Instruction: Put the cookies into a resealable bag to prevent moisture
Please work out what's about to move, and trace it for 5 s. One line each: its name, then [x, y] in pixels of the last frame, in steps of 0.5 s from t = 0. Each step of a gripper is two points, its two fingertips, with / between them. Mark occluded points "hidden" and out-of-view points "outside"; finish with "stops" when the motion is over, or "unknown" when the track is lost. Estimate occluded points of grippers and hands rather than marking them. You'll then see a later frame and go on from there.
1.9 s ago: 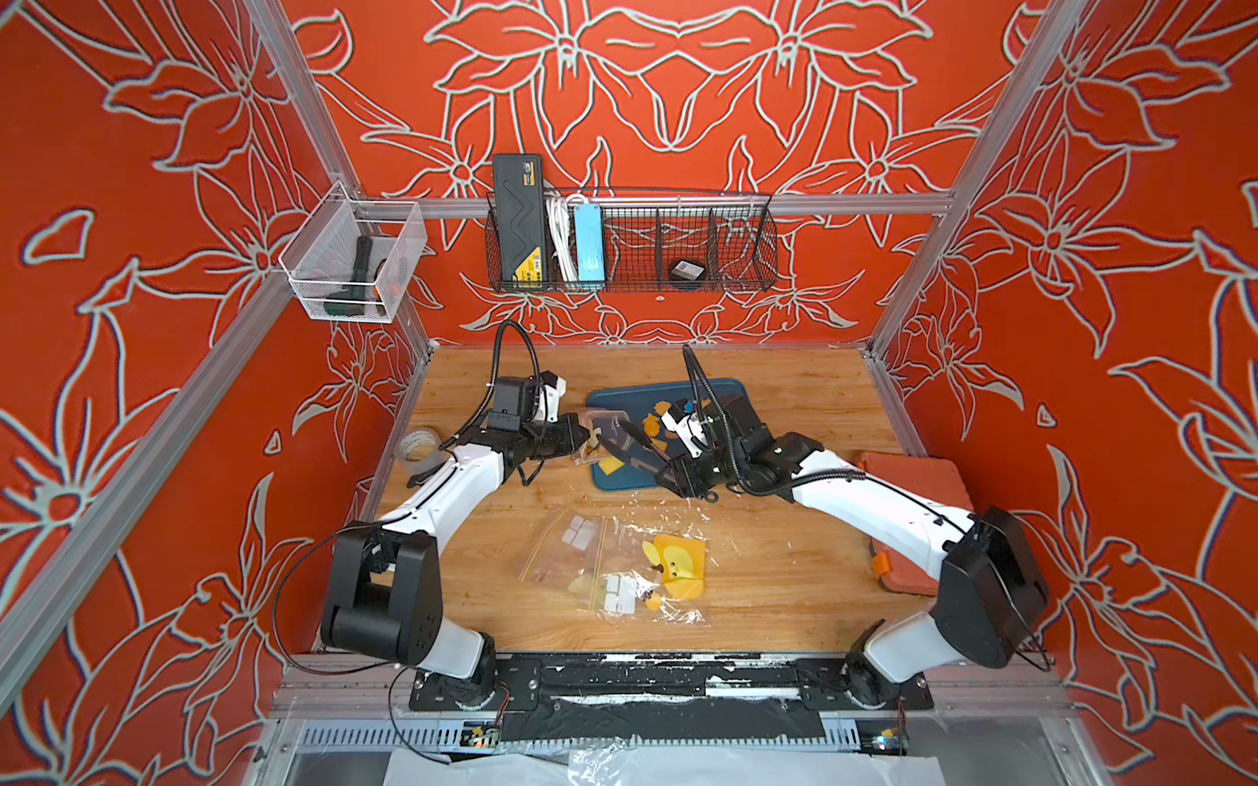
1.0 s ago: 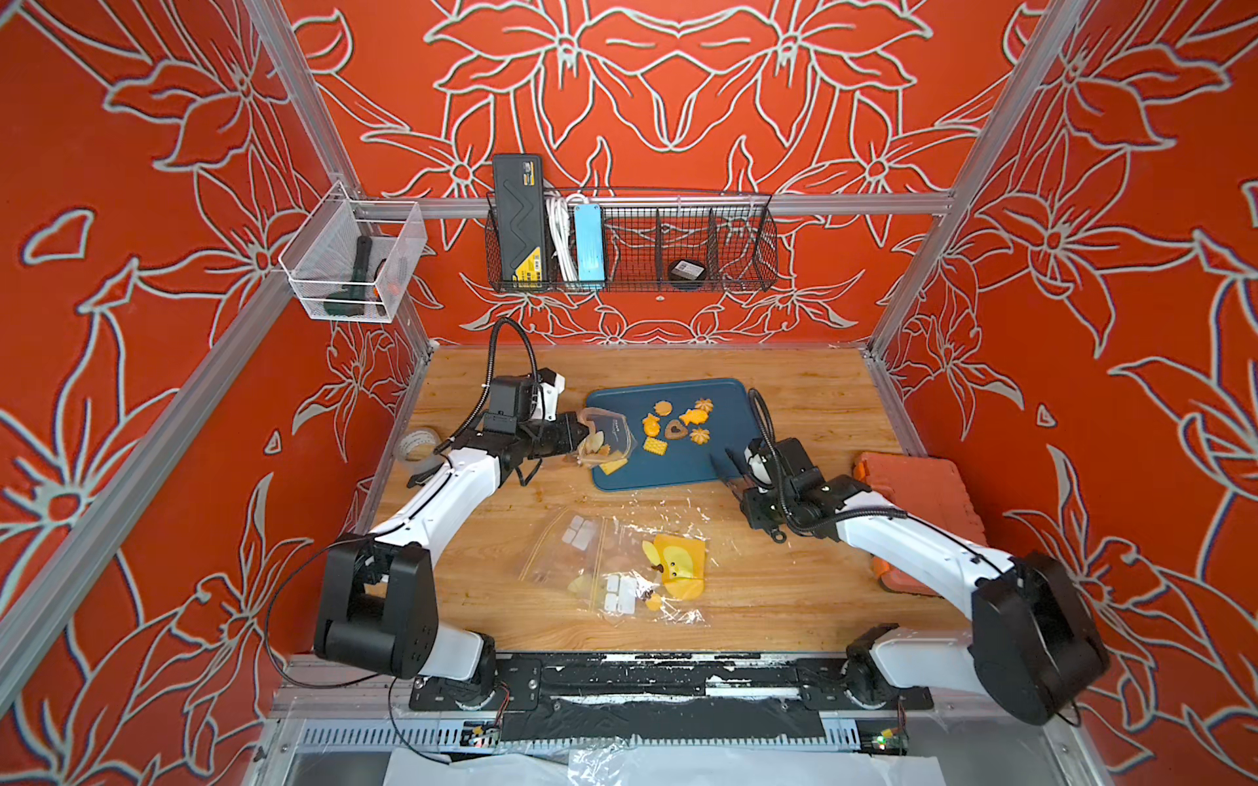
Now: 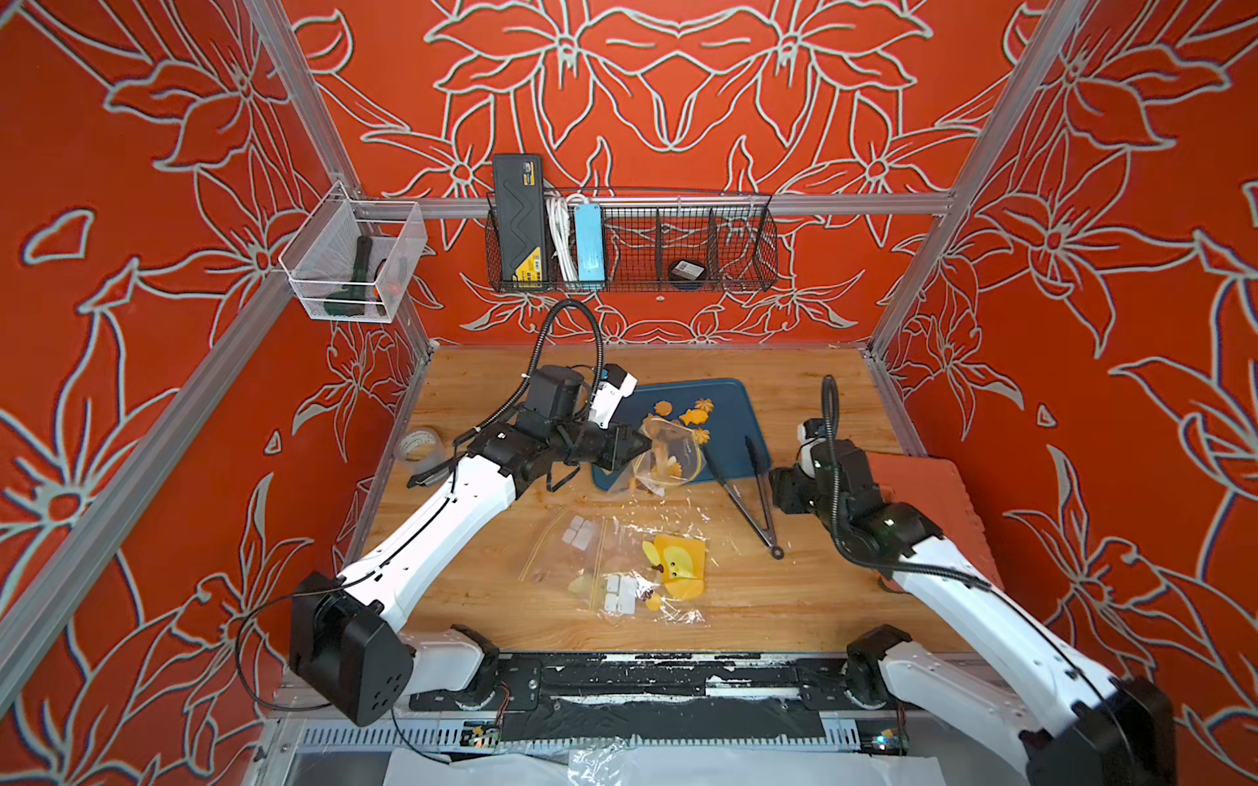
clear resealable bag with yellow print and cookies: [662, 458] [678, 486] [680, 492] [682, 493] [682, 493] [699, 486] stops
left gripper: [649, 440]/[647, 446] [668, 459]/[666, 465] [672, 464]/[670, 470] [672, 466]/[670, 471] [672, 466]/[670, 472] [671, 463]/[657, 482] [669, 503]/[635, 531] [691, 527]/[654, 547] [710, 504]/[677, 525] [713, 483]/[686, 503] [703, 477]/[686, 495]
right gripper: [771, 493]/[771, 472] [758, 495]/[755, 475] [725, 488]/[717, 471] [706, 470]/[697, 456] [702, 461]/[696, 452] [720, 451]/[715, 444] stops

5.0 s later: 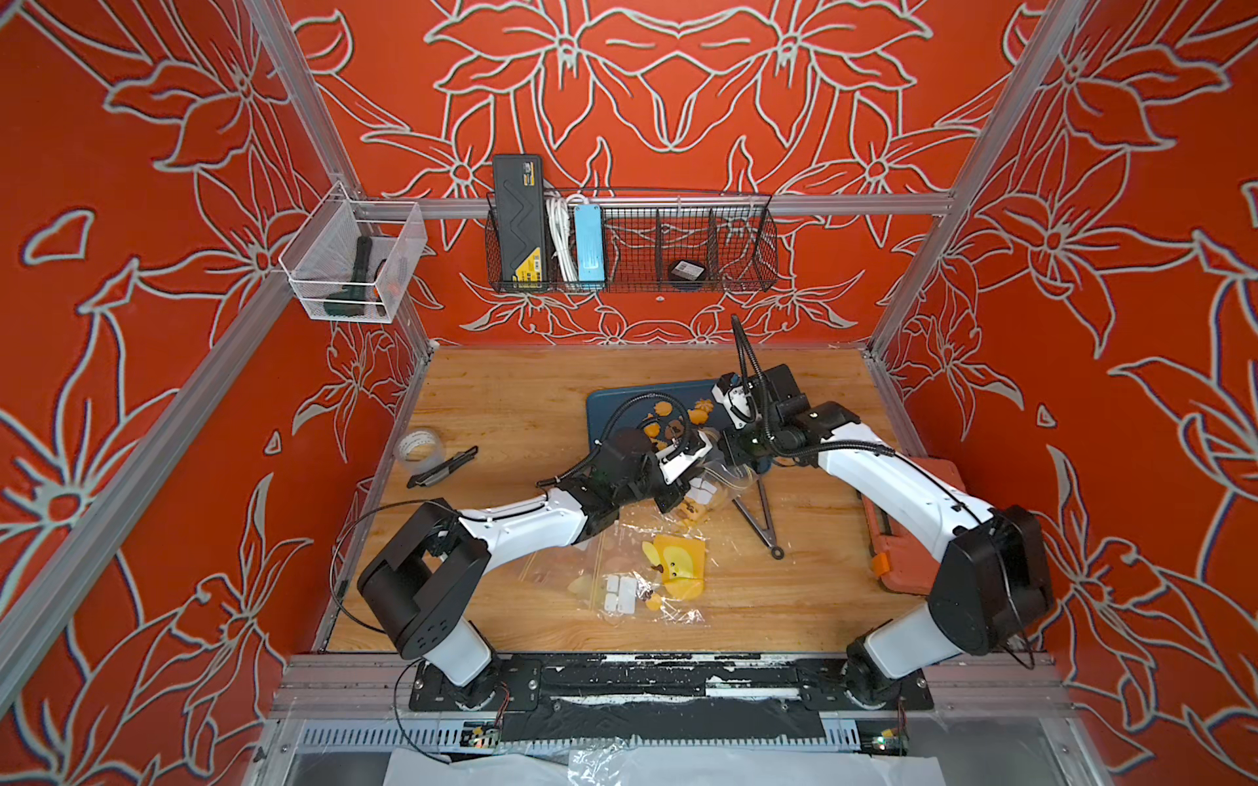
clear resealable bag with yellow print and cookies: [708, 481] [708, 483] [700, 497] [683, 491] [677, 488] [673, 486] [672, 485] [673, 483] stops
left gripper: [704, 477]/[686, 495] [698, 477]/[680, 495] [680, 483]/[664, 503] [656, 462]/[645, 477] [645, 455]/[638, 467] [638, 453]/[634, 461] [637, 452]/[633, 459] [637, 450]/[634, 456] [640, 446]/[638, 452] stops
right gripper: [723, 444]/[719, 438] [735, 452]/[729, 440] [771, 470]/[767, 442] [752, 473]/[749, 449] [735, 466]/[732, 447] [717, 458]/[715, 443] [714, 453]/[712, 442] [717, 451]/[715, 443] [722, 451]/[721, 445] stops

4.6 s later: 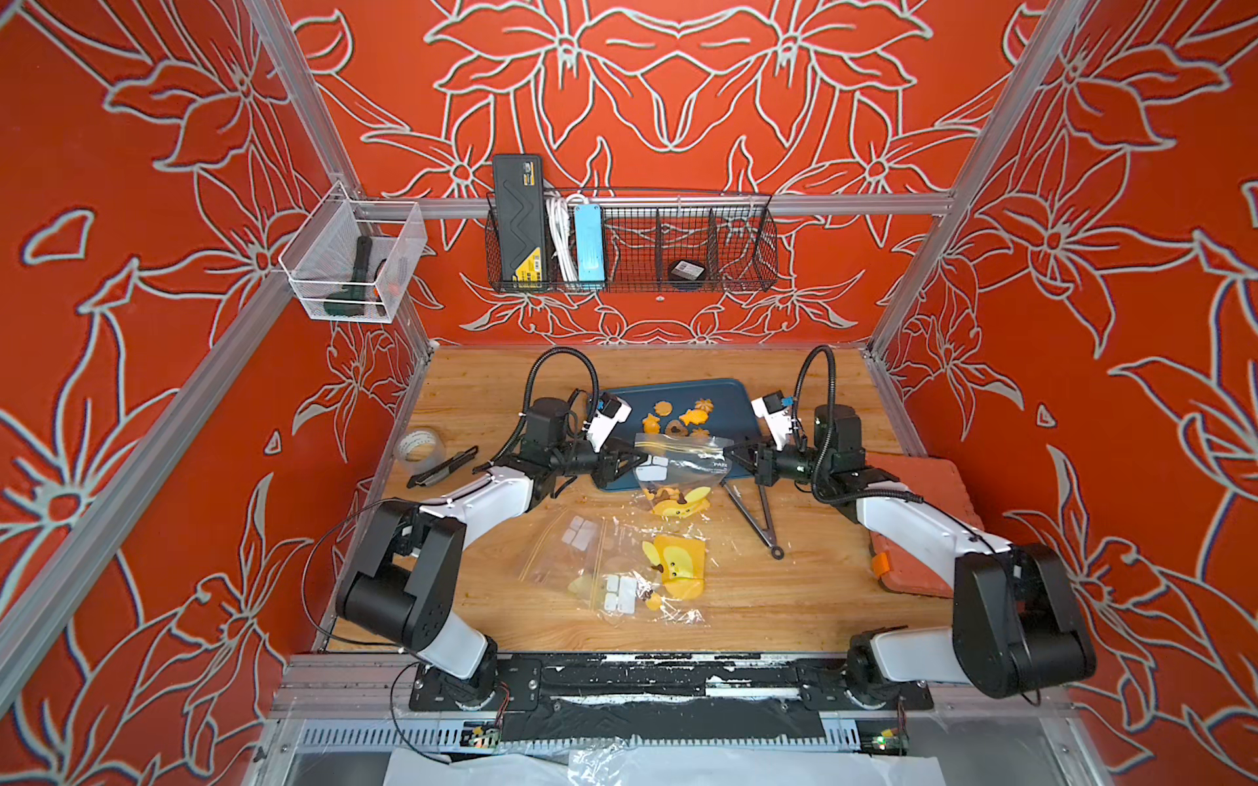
right gripper: [725, 456]/[725, 450] [727, 459]/[726, 453] [728, 463]/[727, 457] [729, 467]/[727, 461] [727, 476]/[724, 470] [726, 484]/[722, 478] [725, 483]/[721, 477] [721, 479]/[717, 474] [718, 476]/[714, 470] stops

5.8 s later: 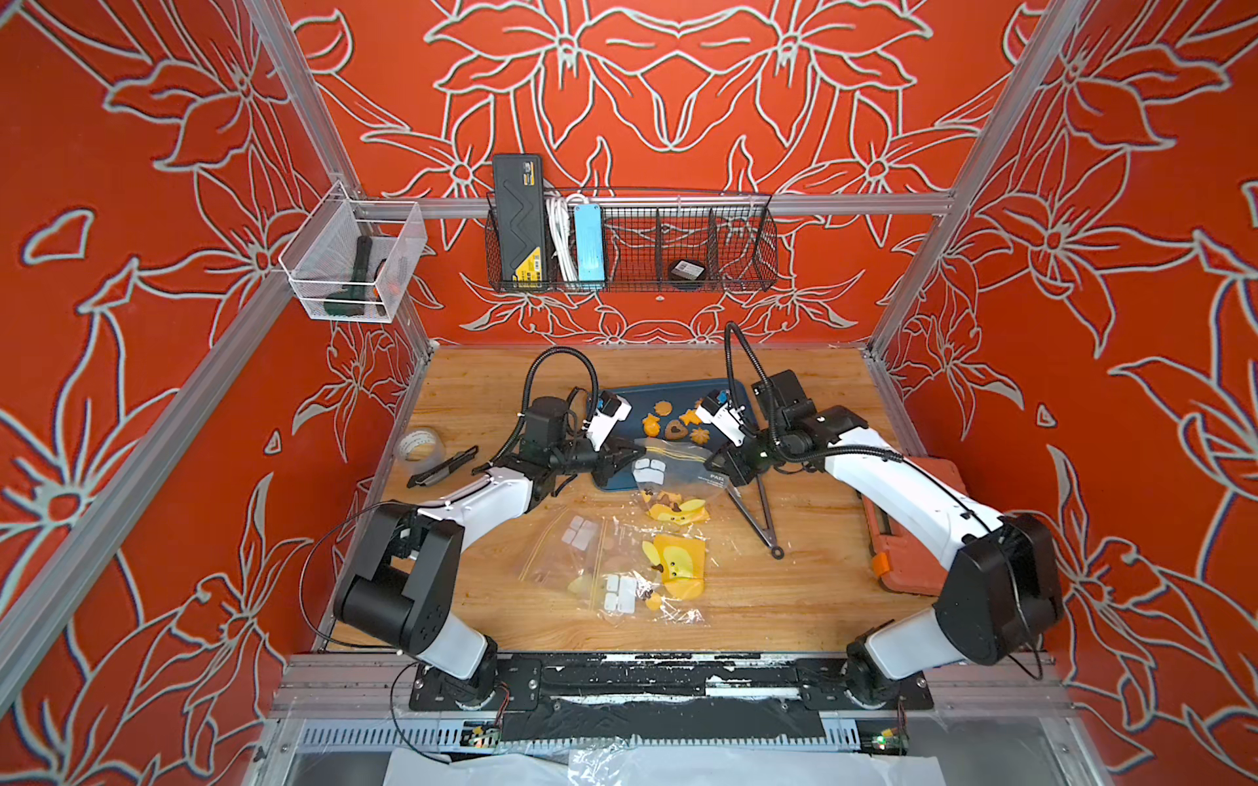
right gripper: [708, 468]/[704, 462] [706, 468]/[702, 462] [702, 466]/[698, 460] [697, 464]/[693, 458] [692, 461]/[688, 455] [686, 460]/[682, 454] [678, 458]/[674, 452] [672, 456]/[668, 450] [666, 454]/[662, 448] [661, 452]/[658, 446] [657, 451]/[653, 445]

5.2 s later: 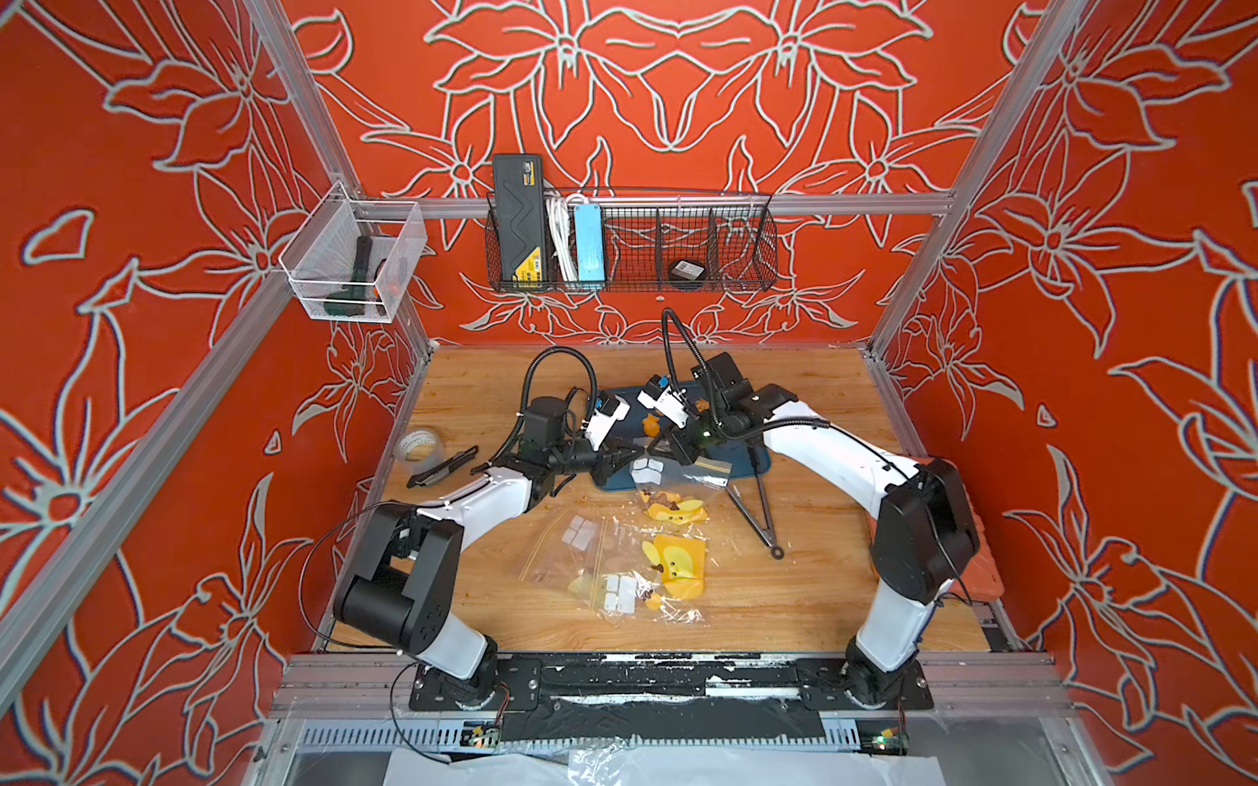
clear resealable bag with yellow print and cookies: [678, 485] [678, 485] [676, 485] [677, 484] [700, 460] [780, 419] [853, 406] stops
left gripper: [645, 448]/[643, 454] [647, 448]/[645, 454] [653, 452]/[651, 458] [649, 449]/[644, 459] [625, 428]/[618, 449] [594, 415]/[591, 443] [586, 433]/[584, 462] [588, 438]/[584, 468] [589, 459]/[585, 488] [594, 500]/[591, 528] [587, 524]/[587, 548]
right gripper: [655, 450]/[651, 444] [674, 460]/[670, 454] [676, 462]/[672, 456] [679, 460]/[675, 454] [713, 437]/[709, 432] [791, 393]/[789, 386] [851, 373]/[851, 365] [869, 377]/[869, 369] [821, 418]/[818, 395] [733, 527]/[736, 505] [698, 610]/[710, 594]

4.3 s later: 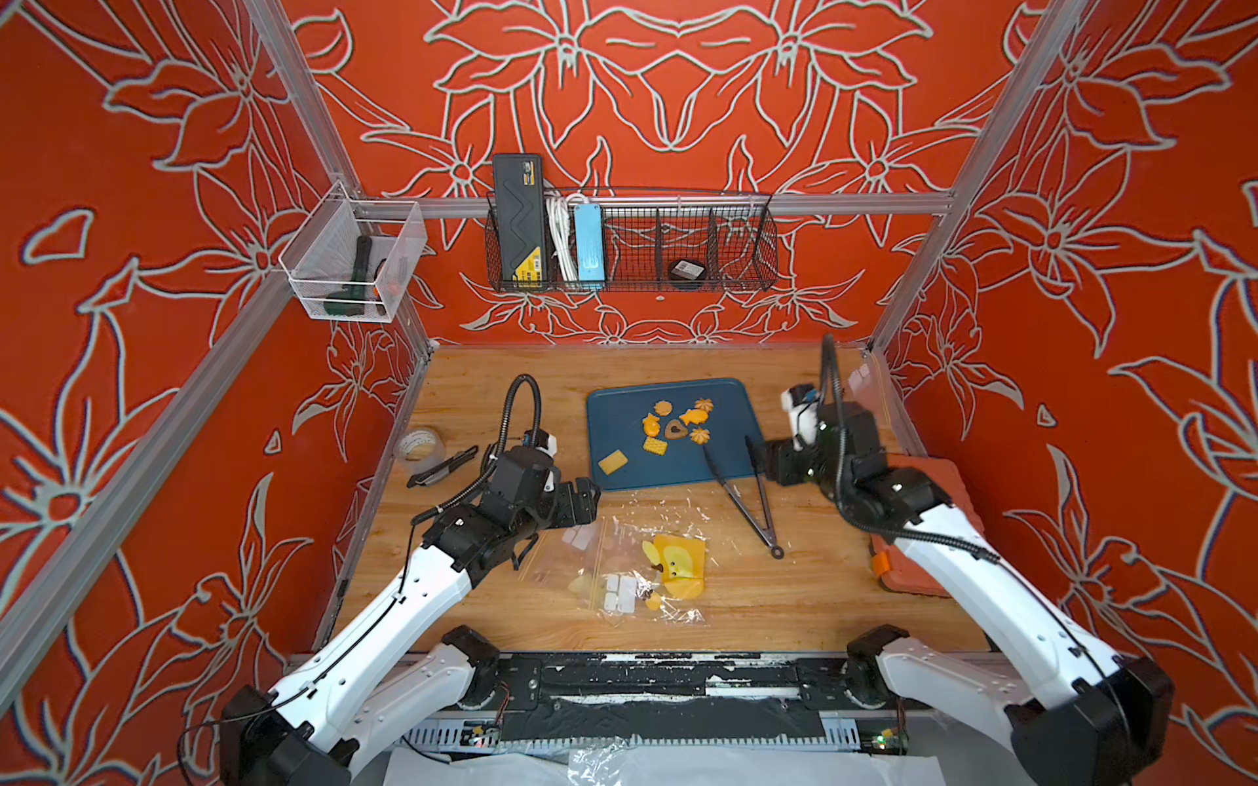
left gripper: [598, 487]/[594, 517] [588, 519]/[588, 544] [586, 531]/[585, 554] [588, 541]/[585, 562] [593, 548]/[588, 568] [597, 555]/[591, 573] [601, 561]/[593, 578] [598, 562]/[590, 580] [603, 565]/[592, 584] [608, 568]/[594, 589] [615, 570]/[597, 591]
right gripper: [755, 470]/[751, 444] [700, 613]/[714, 597] [696, 605]/[705, 589] [693, 600]/[701, 585] [692, 598]/[700, 584] [690, 595]/[697, 581] [685, 587]/[691, 575] [682, 584]/[688, 572] [686, 581]/[690, 570] stops

